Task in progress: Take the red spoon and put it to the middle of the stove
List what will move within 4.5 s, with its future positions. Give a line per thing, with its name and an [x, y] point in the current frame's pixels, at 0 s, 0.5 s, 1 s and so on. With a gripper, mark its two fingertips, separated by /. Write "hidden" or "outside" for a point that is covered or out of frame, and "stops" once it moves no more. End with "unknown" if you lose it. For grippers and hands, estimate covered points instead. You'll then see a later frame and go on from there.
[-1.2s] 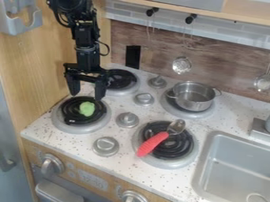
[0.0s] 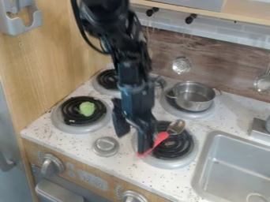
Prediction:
red-handled spoon: [161, 137] [161, 137] [161, 137] [161, 137] [158, 132] [153, 119] [147, 106] [143, 94] [137, 96] [130, 98]
black robot gripper: [120, 137]/[142, 154] [134, 153]/[157, 171] [145, 144]/[169, 162] [151, 139]/[175, 155] [153, 130]/[175, 144] [150, 117]/[167, 127] [146, 103]/[158, 110] [144, 92]/[151, 96] [136, 93]/[143, 97] [123, 94]/[137, 99]

